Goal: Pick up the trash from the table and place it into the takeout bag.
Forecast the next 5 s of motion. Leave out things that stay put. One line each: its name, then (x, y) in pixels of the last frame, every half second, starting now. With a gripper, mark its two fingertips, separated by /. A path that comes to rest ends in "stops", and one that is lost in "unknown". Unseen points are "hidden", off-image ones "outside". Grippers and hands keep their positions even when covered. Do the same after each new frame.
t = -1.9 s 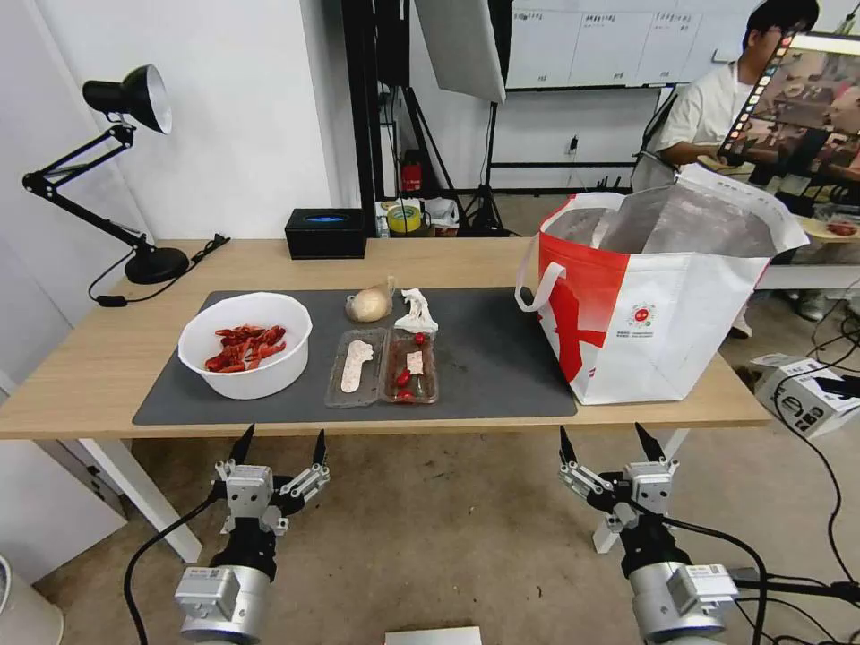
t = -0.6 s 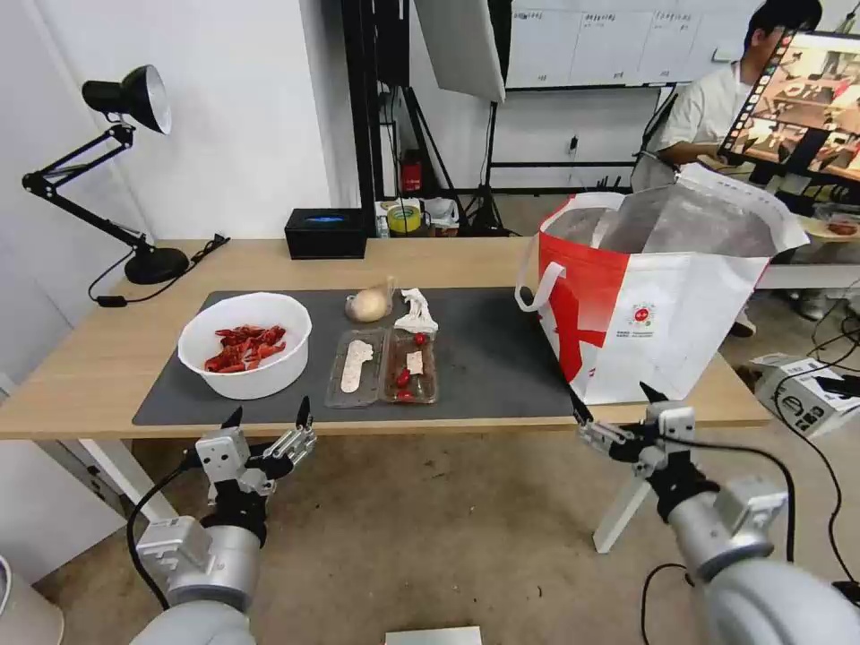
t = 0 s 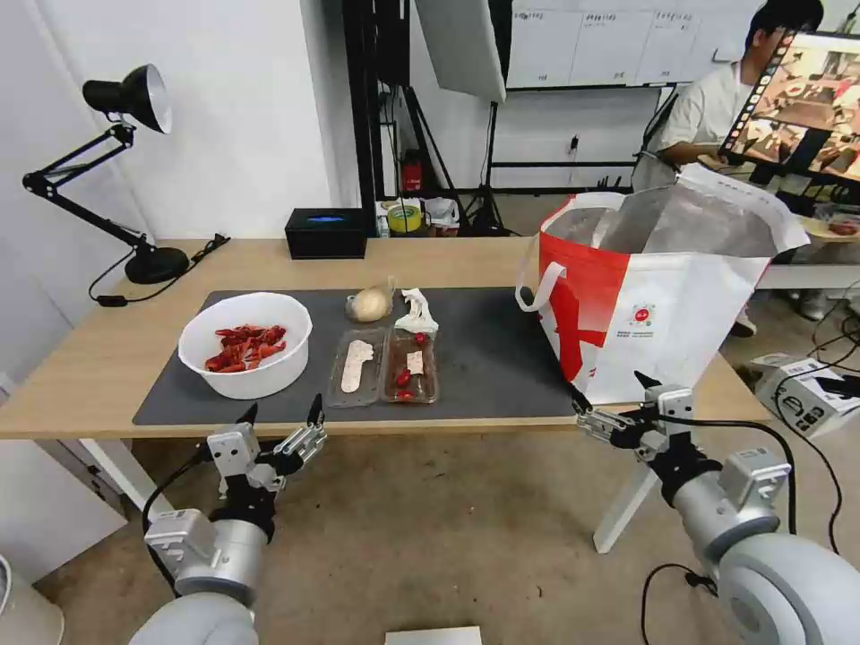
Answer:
clear plastic clamshell box: (383, 367) (383, 367) (383, 367) (383, 367) (383, 367) (383, 367) (383, 367) (383, 367) (382, 363) (386, 358) (397, 356)
robot's left gripper: (254, 409)/(320, 397) (272, 409)/(327, 386) (313, 418)/(338, 374) (326, 424)/(350, 378) (334, 419)/(356, 374) (347, 416)/(367, 370) (364, 414)/(384, 369) (362, 412)/(382, 368) (356, 400)/(375, 355) (346, 381)/(360, 335) (363, 371)/(378, 326)
robot's right gripper: (636, 376)/(570, 387) (631, 376)/(566, 387) (608, 370)/(546, 384) (610, 373)/(547, 386) (610, 374)/(547, 388) (607, 379)/(546, 391) stops

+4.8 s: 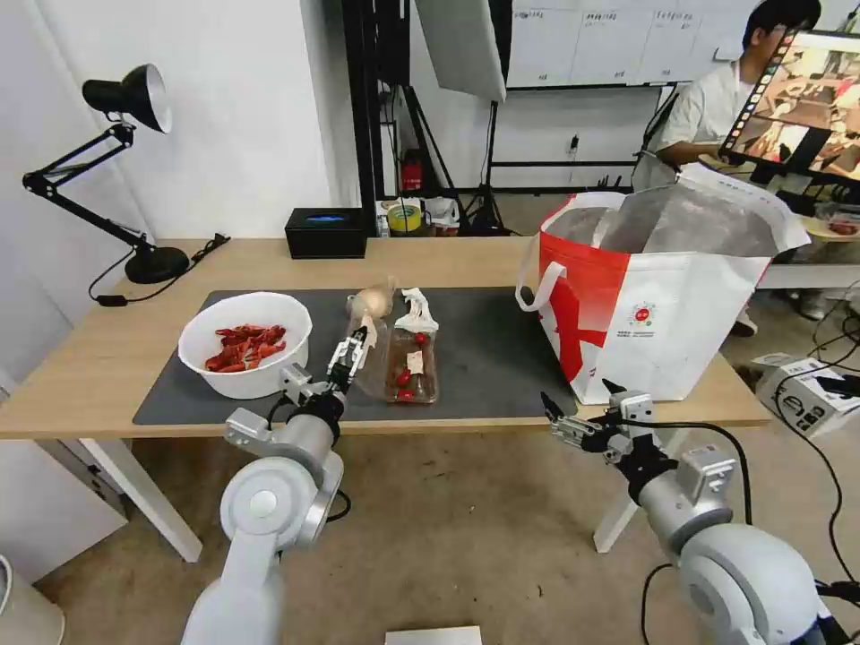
clear plastic clamshell box: (394, 355) (401, 358) (408, 360) stops
robot's left gripper: (351, 373)/(365, 328) (378, 364)/(395, 320) (398, 362)/(424, 324) (399, 349)/(421, 356) (404, 369)/(404, 369) (399, 374)/(399, 374) stops
robot's right gripper: (605, 384)/(544, 397) (610, 385)/(549, 397) (617, 388)/(555, 400) (612, 378)/(552, 387) (581, 370)/(533, 366) (537, 374)/(497, 363) (499, 367)/(463, 351) (479, 357)/(443, 337) (457, 351)/(419, 330) (441, 355)/(401, 335) (437, 356)/(395, 336)

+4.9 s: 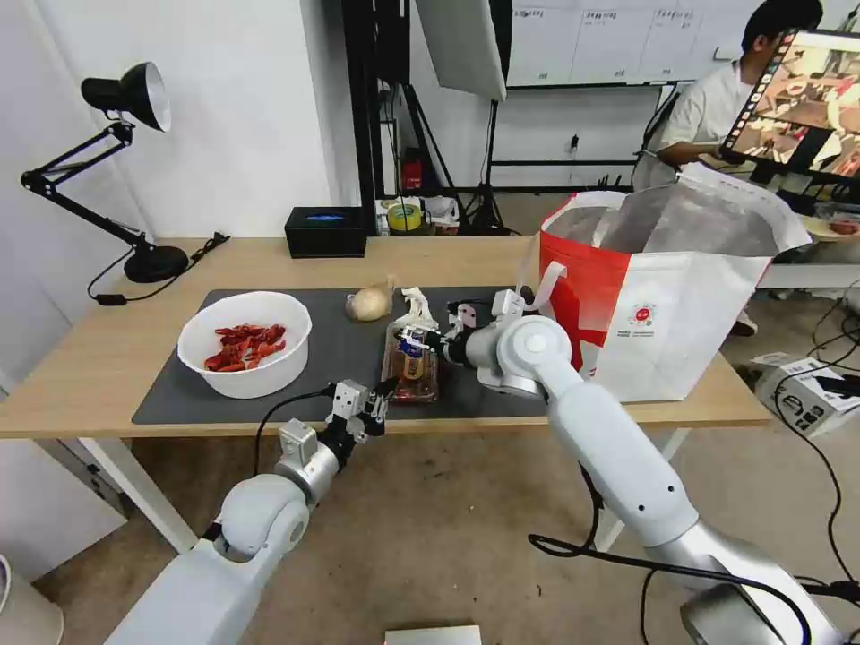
clear plastic clamshell box: (410, 363) (409, 363) (409, 363) (410, 357) (413, 346) (442, 279) (551, 175) (679, 140) (691, 183) (685, 211) hidden
robot's left gripper: (398, 378)/(398, 378) (400, 379)/(400, 379) (401, 377)/(401, 377) (396, 373)/(396, 373) (358, 364)/(358, 364) (310, 374)/(332, 378) (280, 387)/(333, 396) (277, 385)/(334, 395) (283, 381)/(339, 394) (291, 382)/(347, 395) (299, 381)/(353, 394)
robot's right gripper: (438, 356)/(397, 337) (429, 359)/(387, 340) (425, 362)/(394, 349) (416, 362)/(408, 359) (418, 343)/(418, 343) (454, 265)/(454, 265) (578, 145)/(578, 145) (693, 129)/(693, 129) (703, 173)/(703, 173) (698, 197)/(698, 197) (710, 215)/(688, 202)

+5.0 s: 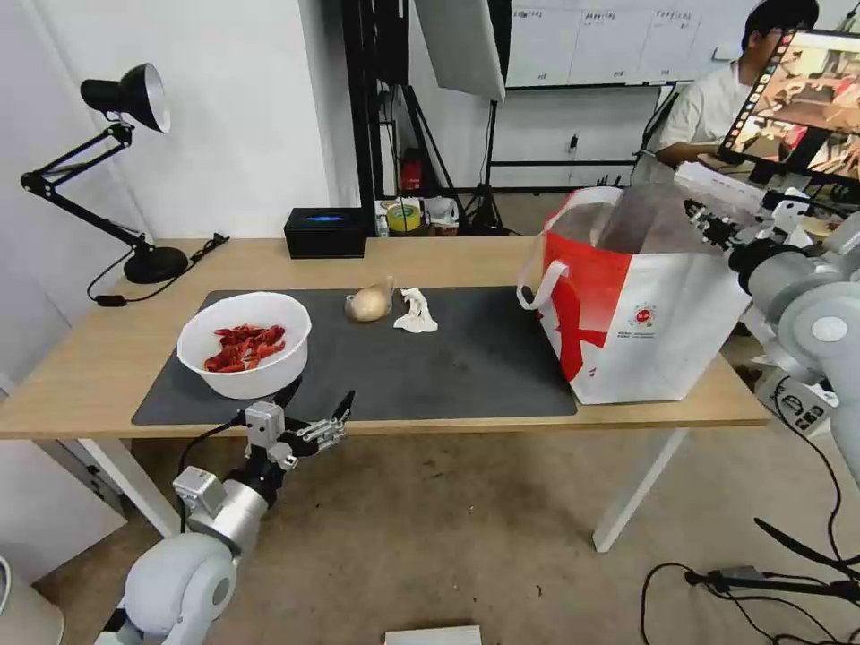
robot's left gripper: (299, 381)/(353, 394) (295, 378)/(349, 390) (285, 377)/(340, 389) (271, 378)/(327, 390) (251, 400)/(308, 408) (247, 417)/(304, 424) stops
robot's right gripper: (710, 215)/(688, 202) (705, 210)/(659, 184) (654, 190)/(602, 183) (606, 259)/(546, 283) (594, 361)/(536, 378) (582, 413)/(526, 426) (579, 418)/(524, 430) (576, 415)/(522, 427) (571, 416)/(518, 428) (554, 395)/(502, 409) (507, 337)/(459, 352)

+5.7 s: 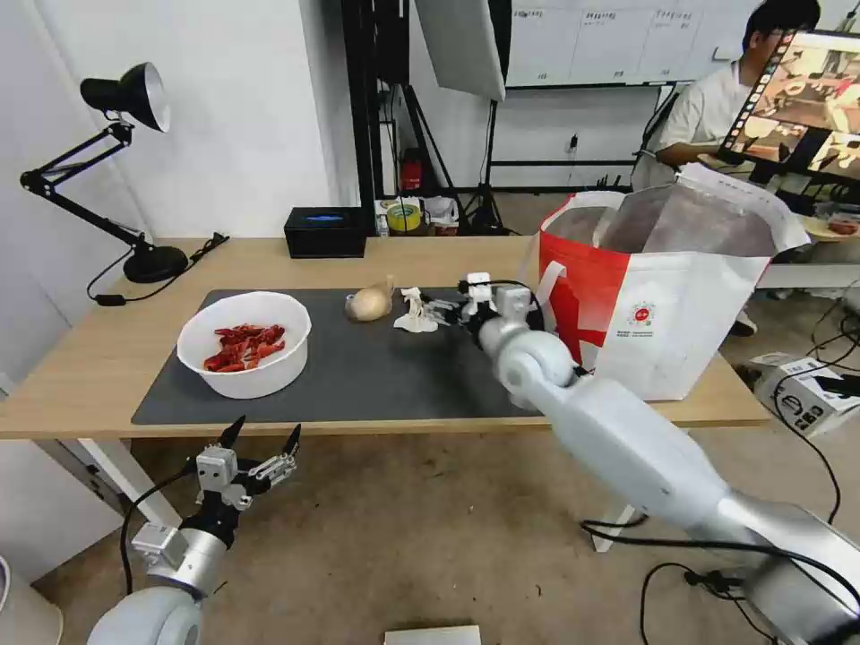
crumpled white tissue: (417, 312) (417, 312) (417, 312) (417, 312) (417, 312) (416, 311) (413, 305) (413, 289) (434, 262) (540, 176) (605, 163)
robot's right gripper: (466, 290)/(420, 295) (456, 294)/(412, 297) (440, 304)/(396, 309) (428, 300)/(385, 307) (432, 298)/(390, 306) (433, 300)/(394, 308) (423, 301)/(405, 305) (414, 300)/(414, 300) (437, 269)/(436, 269) (539, 187)/(539, 187) (631, 162)/(631, 162)

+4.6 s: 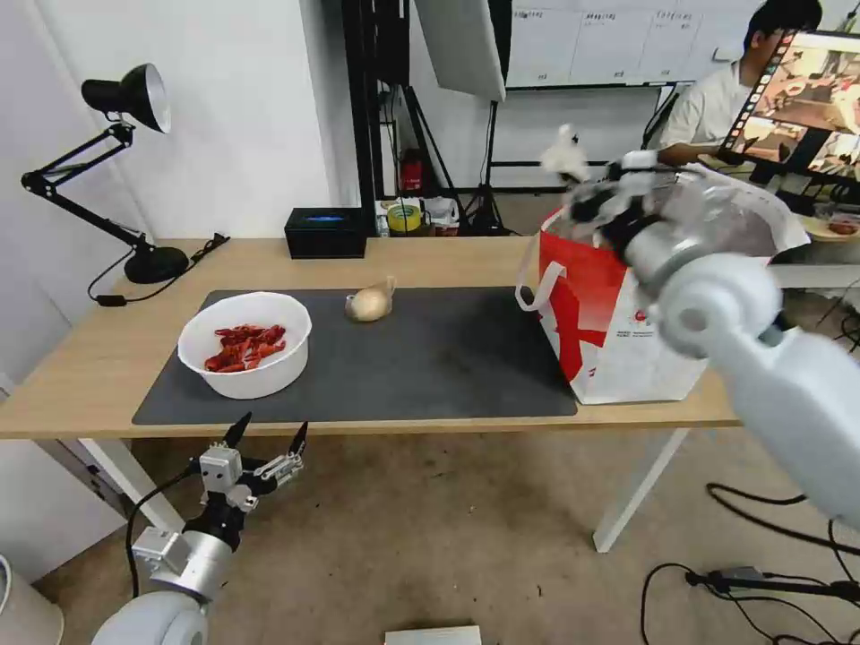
crumpled white tissue: (566, 156) (614, 165) (643, 175) hidden hidden hidden hidden hidden hidden hidden hidden
robot's right gripper: (561, 175)/(561, 175) (636, 169)/(636, 169) (658, 181)/(633, 180) (665, 183)/(607, 184) (612, 200)/(554, 207) (575, 292)/(518, 309) (578, 361)/(522, 371) (574, 409)/(520, 419) (569, 416)/(515, 426) (568, 415)/(514, 427) (556, 384)/(504, 395)

